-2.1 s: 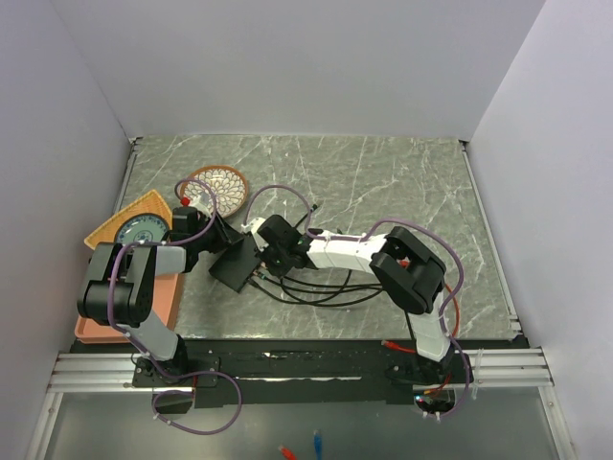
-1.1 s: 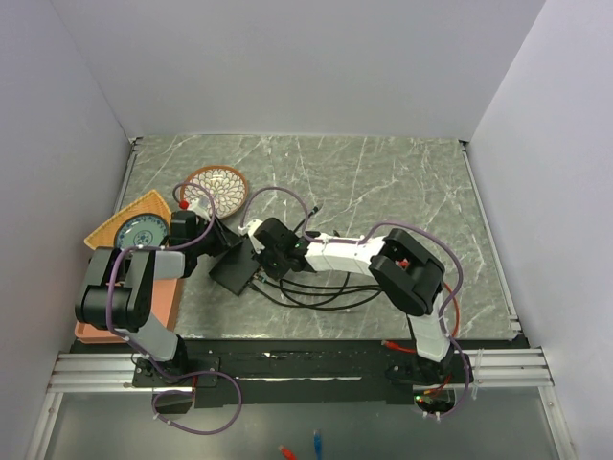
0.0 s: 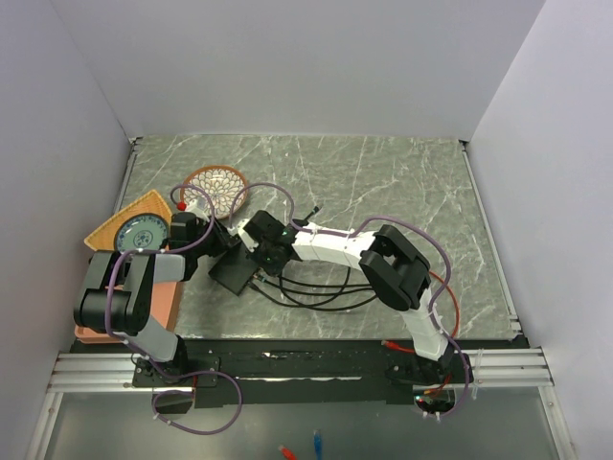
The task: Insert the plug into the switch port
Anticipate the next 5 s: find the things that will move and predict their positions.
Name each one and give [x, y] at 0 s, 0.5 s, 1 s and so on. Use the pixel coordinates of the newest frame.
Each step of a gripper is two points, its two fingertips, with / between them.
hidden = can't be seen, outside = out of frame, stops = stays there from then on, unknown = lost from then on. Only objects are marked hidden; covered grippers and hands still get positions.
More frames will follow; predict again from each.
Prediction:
red cable: [433, 305] [433, 305] [433, 305] [433, 305] [433, 305] [433, 304] [433, 303] [433, 302] [440, 290] [440, 273] [427, 247]
long bent black cable: [371, 292] [372, 292] [373, 292] [375, 292] [377, 291] [379, 290] [380, 288] [381, 286] stops
robot's left gripper: [238, 241]/[242, 239] [238, 242]/[243, 239] [227, 254]/[246, 239] [209, 233]/[231, 219] [212, 228]/[234, 217] [218, 229]/[239, 218] [219, 229]/[240, 218] [219, 230]/[240, 219] [219, 231]/[240, 221] stops
robot's right gripper: [268, 271]/[268, 271] [270, 272]/[270, 272] [266, 271]/[277, 258] [275, 250]/[298, 228] [338, 225]/[369, 219] [389, 237]/[417, 251] [405, 260]/[415, 270] [401, 256]/[410, 264] [402, 252]/[409, 258] [401, 245]/[401, 245] [384, 204]/[384, 204]

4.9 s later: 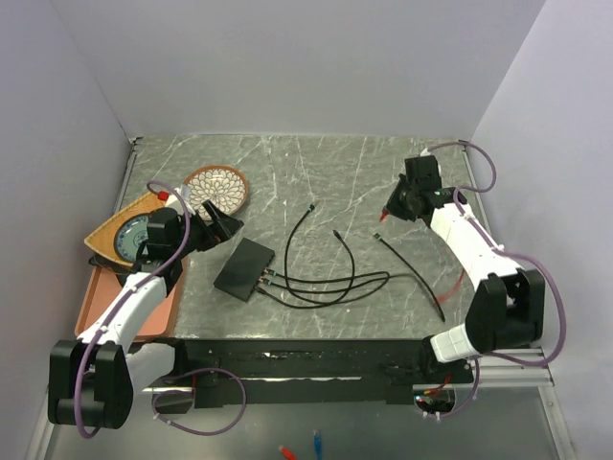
red cable: [433, 251] [402, 232] [376, 221] [362, 220] [354, 219] [347, 207] [340, 200] [334, 201] [324, 200] [312, 198] [322, 225]
robot's left gripper: [220, 232]/[241, 222] [252, 229]/[266, 228] [283, 231]/[293, 235] [294, 231]/[304, 235] [299, 232]/[306, 234] [297, 226]/[307, 232] [302, 234]/[306, 246] [305, 237]/[306, 249] [307, 240]/[307, 241] [301, 228]/[301, 228] [306, 247]/[306, 248]
robot's right gripper: [388, 210]/[388, 210] [353, 205]/[353, 205] [324, 217]/[324, 217] [312, 219]/[312, 219] [306, 220]/[306, 220] [313, 220]/[313, 220] [310, 217]/[310, 217] [307, 220]/[307, 220] [304, 224]/[304, 224] [301, 245]/[315, 226] [311, 248]/[323, 216]

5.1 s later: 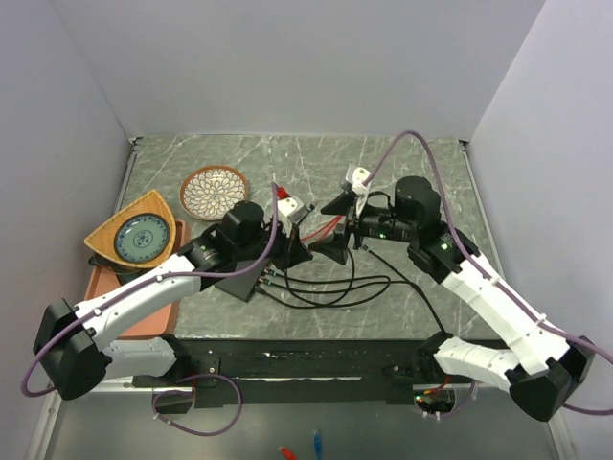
red cable: [324, 230] [328, 241] [342, 250] [348, 250] [352, 244] [350, 238] [339, 234] [337, 235] [337, 235] [325, 232] [313, 228]
robot's left gripper: [310, 254]/[311, 254] [309, 255]/[310, 255] [307, 258]/[308, 258] [300, 244]/[313, 260] [278, 218]/[290, 227] [294, 228]/[294, 234] [298, 230]/[297, 232] [303, 230]/[303, 232] [304, 231]/[304, 231] [299, 231]/[299, 231] [293, 235]/[293, 235]
robot's right gripper: [308, 244]/[320, 211] [303, 257]/[310, 233] [308, 256]/[309, 252] [313, 251]/[314, 249] [320, 242]/[321, 240] [310, 238]/[311, 235] [302, 240]/[302, 237] [301, 236]/[301, 233] [302, 236]/[303, 233] [299, 246]/[310, 211] [296, 241]/[300, 224]

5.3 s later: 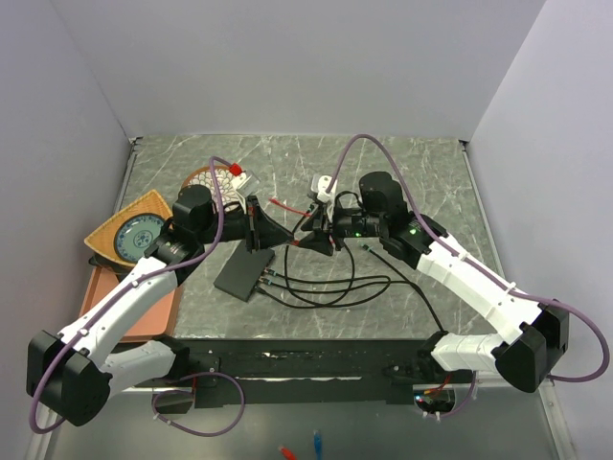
red cable: [306, 222] [313, 227] [321, 235] [325, 230] [326, 229] [325, 229] [325, 229] [327, 230] [330, 230] [348, 231] [368, 230]
robot's left gripper: [293, 236]/[293, 237] [293, 236]/[294, 236] [294, 235]/[294, 235] [292, 230]/[296, 235] [294, 231]/[296, 233] [295, 225]/[295, 226] [293, 220]/[293, 220] [293, 220]/[294, 220] [294, 220]/[294, 220] [291, 219]/[296, 218] [259, 207]/[278, 202]
robot's right gripper: [297, 244]/[300, 229] [294, 250]/[297, 234] [290, 247]/[290, 247] [294, 243]/[295, 240] [294, 242]/[296, 239] [297, 243]/[315, 219] [300, 234]/[316, 216] [300, 234]/[311, 221] [299, 231]/[307, 221] [301, 226]/[301, 226] [346, 201]/[346, 201]

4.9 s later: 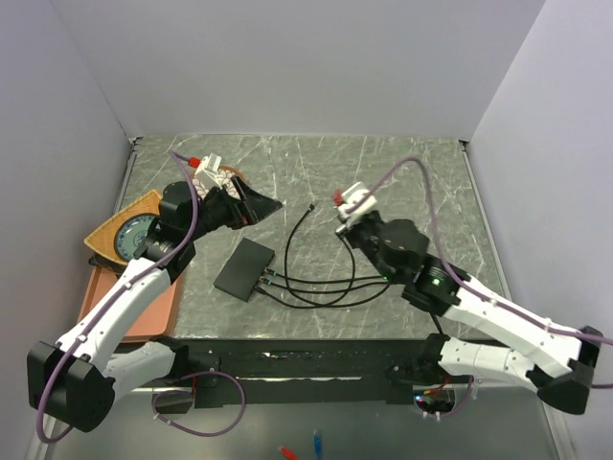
red cable: [364, 232] [373, 230] [341, 247] [335, 251] stops
robot's left gripper: [262, 208]/[280, 203] [241, 223]/[264, 214] [223, 257]/[245, 246] [228, 252]/[242, 245] [233, 253]/[245, 247] [234, 253]/[244, 247] [233, 252]/[244, 246] [233, 251]/[246, 244] [235, 250]/[247, 244] stops
robot's right gripper: [340, 204]/[340, 204] [316, 238]/[316, 237] [288, 262]/[288, 261] [285, 270]/[285, 269] [283, 263]/[283, 262] stops

